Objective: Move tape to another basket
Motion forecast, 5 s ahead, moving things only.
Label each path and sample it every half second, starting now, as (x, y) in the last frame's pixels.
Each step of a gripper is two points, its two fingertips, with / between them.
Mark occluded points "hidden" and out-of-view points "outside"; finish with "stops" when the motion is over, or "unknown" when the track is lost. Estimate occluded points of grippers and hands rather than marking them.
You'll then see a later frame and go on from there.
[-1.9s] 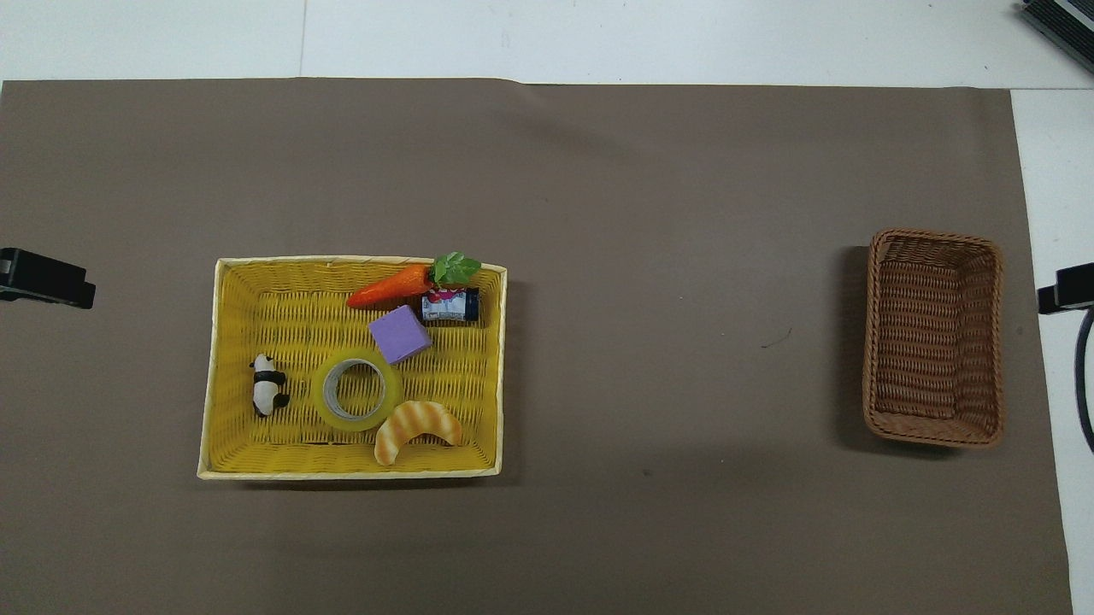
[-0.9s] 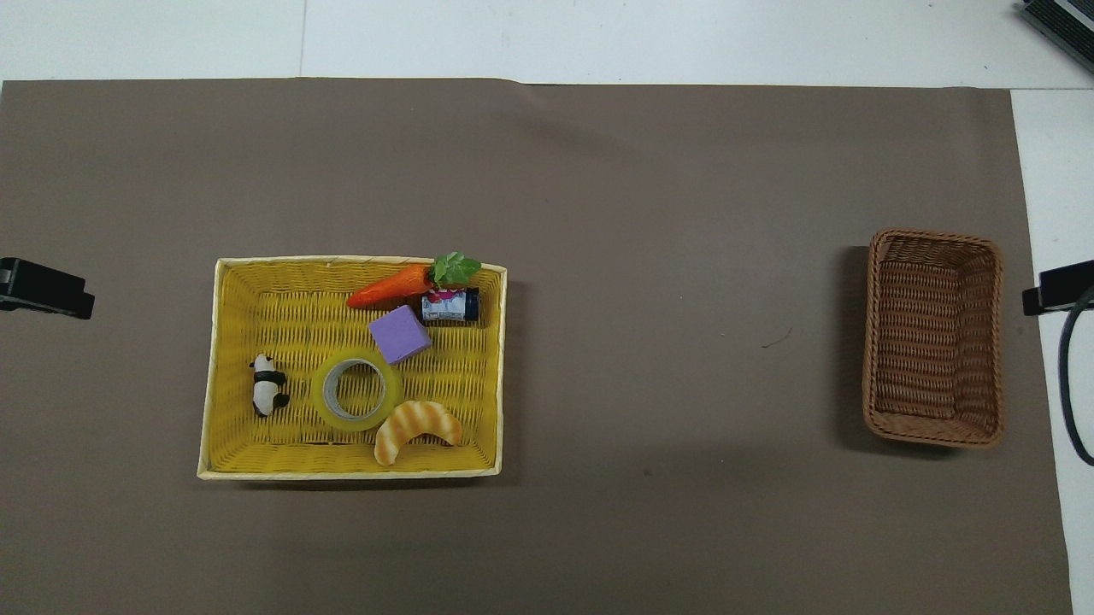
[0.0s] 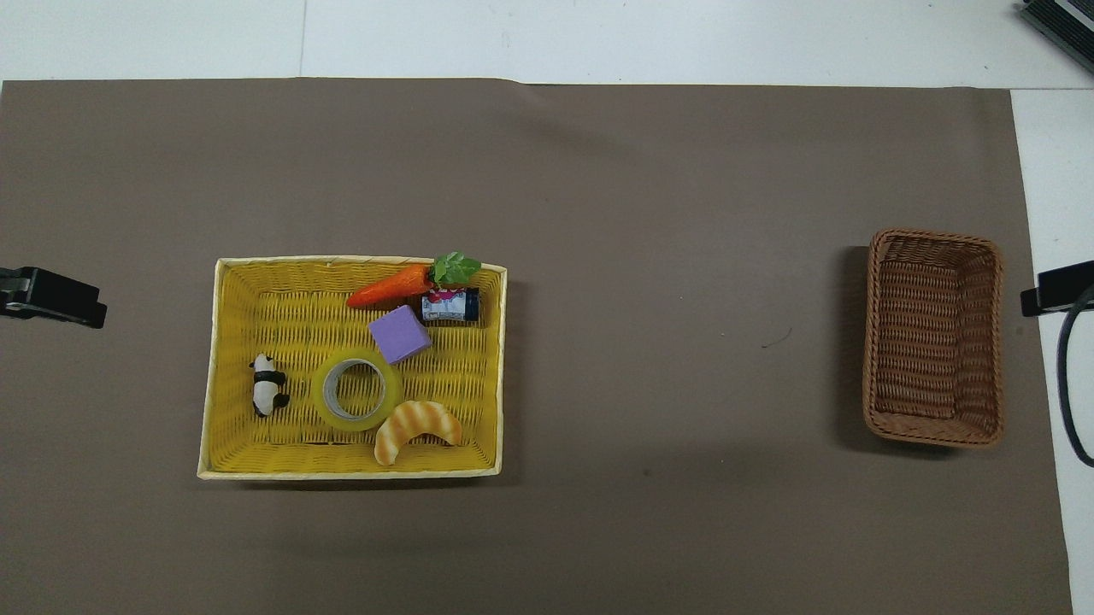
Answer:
yellow tape roll: (356, 389) (356, 389) (356, 389) (356, 389) (356, 389) (356, 383) (337, 367) (309, 359) (343, 365) (458, 370) (544, 361)
robot's left gripper: (114, 314)/(14, 312) (216, 323)/(128, 323) (281, 358)/(205, 366) (344, 382)/(278, 399) (350, 397)/(312, 407) (337, 396)/(322, 400) (293, 365)/(276, 369) (236, 355)/(218, 357) (331, 373)/(315, 374) (467, 378)/(449, 383) (518, 364)/(499, 370)
robot's right gripper: outside/(1039, 304) outside/(1039, 304) outside/(1038, 304) outside/(1038, 304) outside/(1038, 304) outside/(1038, 304) (1066, 328)/(976, 322) (893, 362)/(825, 345) (678, 362)/(619, 320) (609, 360)/(566, 311) (609, 361)/(570, 328)

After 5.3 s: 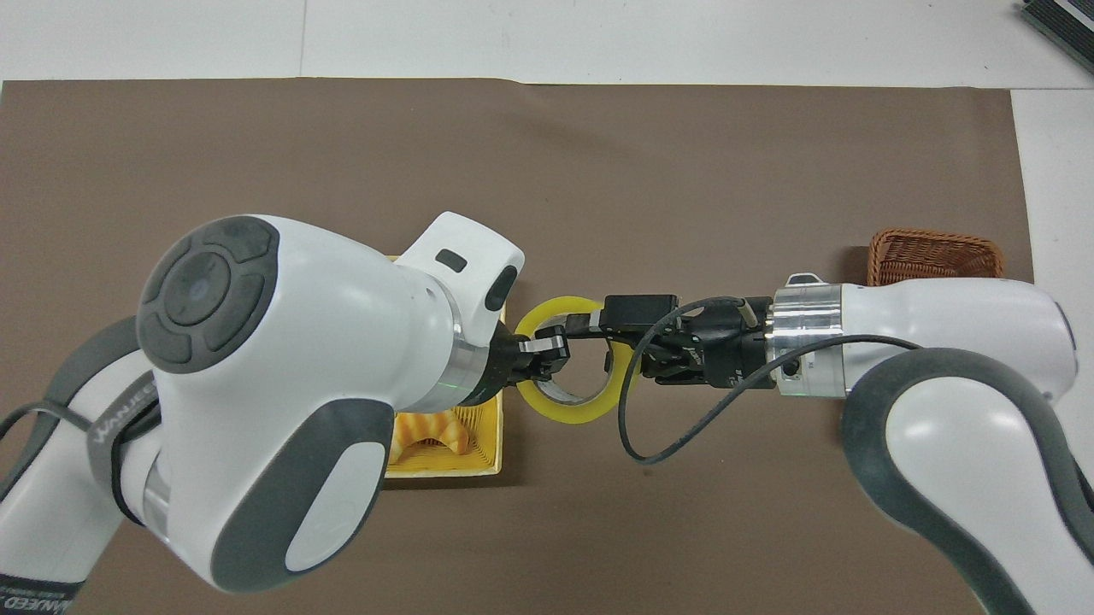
yellow tape roll: (573, 359) (592, 361) (608, 356) (671, 341) (816, 331) (944, 326) (960, 294) (941, 301) (920, 316) (916, 329) (918, 335)
robot's left gripper: (549, 369)/(529, 374) (560, 370)/(540, 376) (572, 342)/(505, 369) (421, 313)/(340, 350) (229, 289)/(147, 307) (123, 317)/(27, 315) (117, 314)/(19, 311) stops
robot's right gripper: (609, 358)/(571, 327) (599, 347)/(577, 328) (593, 340)/(589, 337) (634, 321)/(634, 321) (858, 334)/(858, 334) (949, 335)/(949, 335) (972, 314)/(972, 314) (950, 321)/(950, 321) (953, 318)/(926, 341) (943, 318)/(889, 346) (952, 294)/(883, 303)

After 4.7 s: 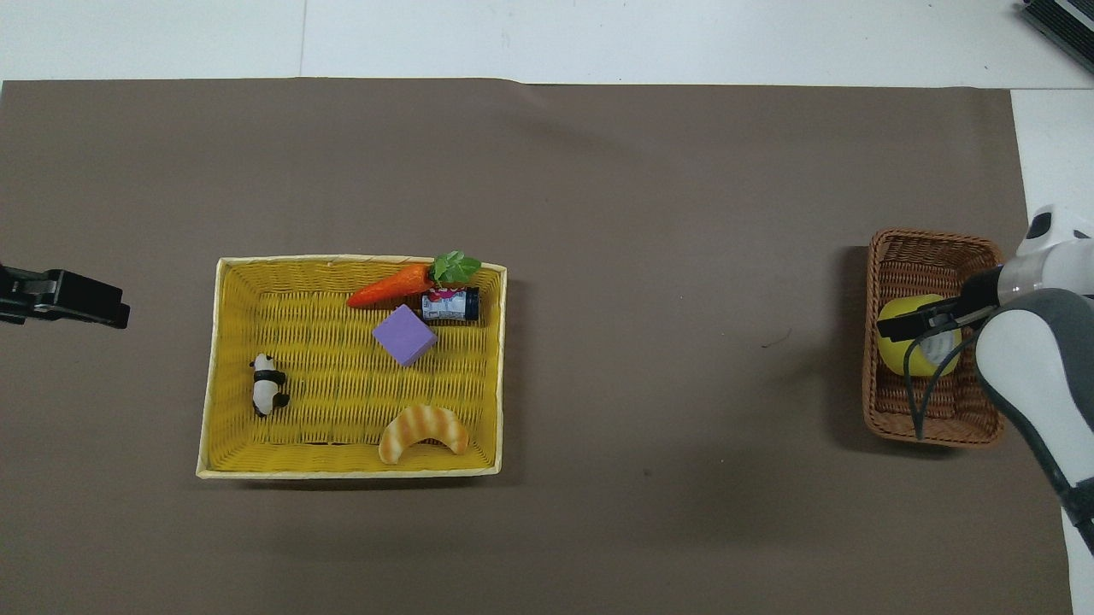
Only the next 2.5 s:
robot's right gripper: (955, 308)/(895, 328) (957, 295)/(879, 294) (1086, 303)/(987, 292) outside/(1041, 286) outside/(1039, 292) outside/(1049, 317)

